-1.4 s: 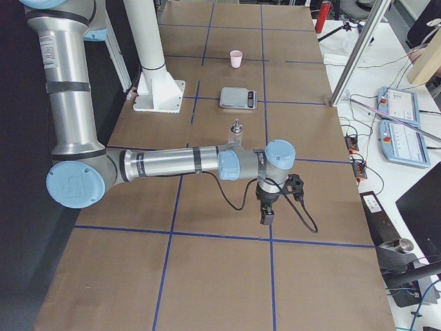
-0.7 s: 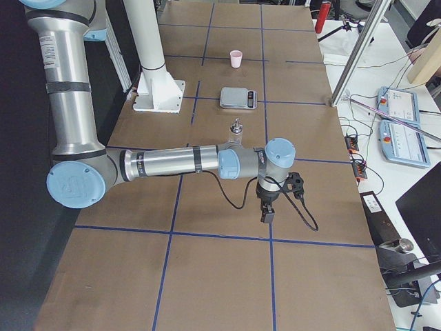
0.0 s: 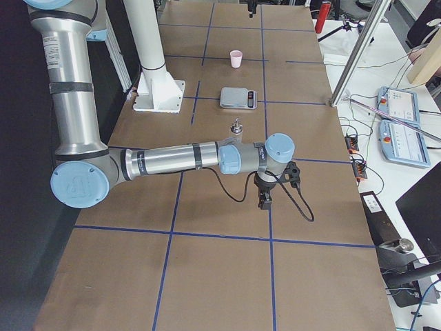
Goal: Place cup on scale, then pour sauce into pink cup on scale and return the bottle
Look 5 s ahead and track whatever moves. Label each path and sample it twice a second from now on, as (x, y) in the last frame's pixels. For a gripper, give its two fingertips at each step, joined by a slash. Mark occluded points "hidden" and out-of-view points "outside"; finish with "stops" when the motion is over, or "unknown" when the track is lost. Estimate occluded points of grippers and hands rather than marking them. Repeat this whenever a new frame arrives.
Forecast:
pink cup: (236, 59) (236, 59) (236, 59) (236, 59) (237, 59) (237, 60) (237, 67) (237, 77) (236, 85) (237, 87) (237, 88)
robot's left gripper: (254, 15)/(251, 19) (246, 36)/(245, 40) (242, 46)/(242, 50) (238, 50)/(238, 54) (236, 54)/(235, 57) (237, 57)/(237, 57) (245, 61)/(245, 61) (244, 73)/(244, 73) (237, 81)/(237, 81) (237, 83)/(237, 83) (238, 85)/(238, 85)
robot's right gripper: (257, 184)/(261, 205) (255, 177)/(260, 198) (255, 176)/(260, 197) (255, 176)/(260, 197) (255, 176)/(260, 197) (255, 176)/(260, 197) (254, 173)/(260, 193) (254, 169)/(260, 190) stops

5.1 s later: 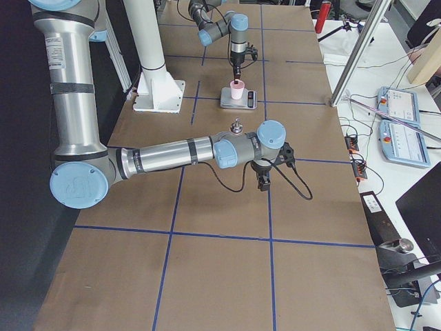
robot's left gripper: (238, 84)/(238, 85) (238, 77)/(239, 83) (241, 68)/(243, 73) (251, 56)/(253, 60) (256, 42)/(256, 47) stops
robot's right gripper: (254, 166)/(260, 186) (251, 153)/(258, 173) (230, 127)/(234, 147) (216, 110)/(217, 129) (213, 119)/(212, 134) (226, 126)/(225, 141) (231, 128)/(231, 143) (230, 132)/(230, 146) (230, 132)/(230, 146) (230, 134)/(231, 147) (233, 134)/(235, 148)

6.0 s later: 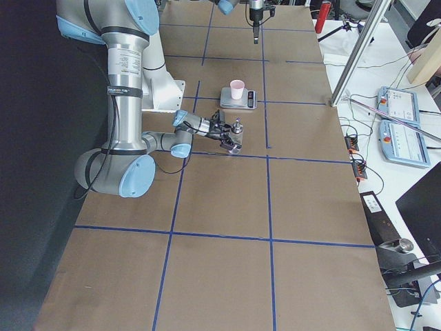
clear glass sauce bottle with metal spout: (236, 138) (238, 134) (240, 127) (242, 113) (244, 100) (243, 96) (240, 99) (239, 99) (240, 98) (242, 97) (243, 96)
robot's right gripper: (240, 134)/(241, 147) (243, 135)/(244, 144) (245, 127)/(247, 135) (247, 112)/(249, 120) (248, 99)/(251, 103) (246, 101)/(252, 100) (242, 105)/(248, 100) (241, 105)/(248, 98) (241, 104)/(248, 96) (244, 103)/(251, 93) (246, 101)/(252, 91)

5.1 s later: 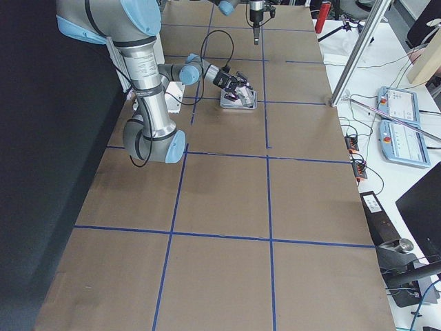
clear glass sauce bottle with metal spout: (244, 95) (245, 95) (246, 94) (245, 94) (243, 96) (242, 97) (241, 98) (240, 104) (241, 120) (242, 131) (242, 134)
robot's right gripper: (246, 101)/(253, 90) (248, 100)/(253, 89) (248, 100)/(254, 89) (248, 99)/(254, 89) (247, 100)/(252, 92) (244, 96)/(247, 96) (244, 90)/(244, 98) (248, 106)/(245, 116) (249, 123)/(246, 133) (249, 131)/(246, 141) (249, 135)/(246, 144)

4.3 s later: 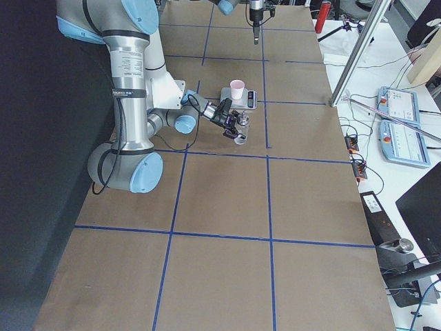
clear glass sauce bottle with metal spout: (242, 129) (242, 133) (242, 137) stops
robot's left gripper: (257, 39)/(257, 45) (257, 39)/(257, 45) (257, 39)/(257, 45) (257, 39)/(257, 45) (257, 39)/(257, 44) (257, 38)/(257, 44) (257, 37)/(257, 43) (257, 37)/(257, 43) (257, 37)/(257, 43) (262, 26)/(259, 33) (268, 7)/(265, 13)
robot's right gripper: (249, 128)/(246, 138) (249, 134)/(246, 143) (249, 136)/(246, 145) (248, 136)/(245, 146) (248, 133)/(243, 147) (243, 134)/(239, 148) (231, 135)/(227, 149) (219, 154)/(216, 167) (215, 173)/(210, 185) (226, 178)/(222, 190) (237, 186)/(237, 199)

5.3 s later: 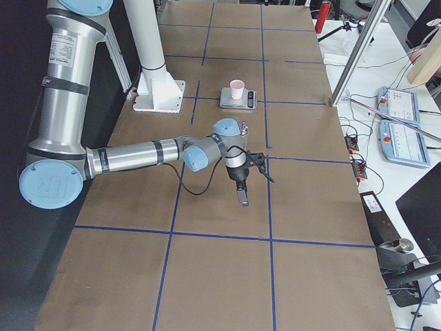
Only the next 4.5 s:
robot's left gripper: outside/(267, 5) outside outside outside/(257, 4) outside/(249, 5) outside/(249, 1) stops
robot's right gripper: (245, 190)/(246, 205) (255, 195)/(259, 215) (264, 189)/(272, 210) (256, 196)/(262, 218) (255, 195)/(262, 217) (254, 192)/(261, 214) (253, 193)/(259, 216) stops

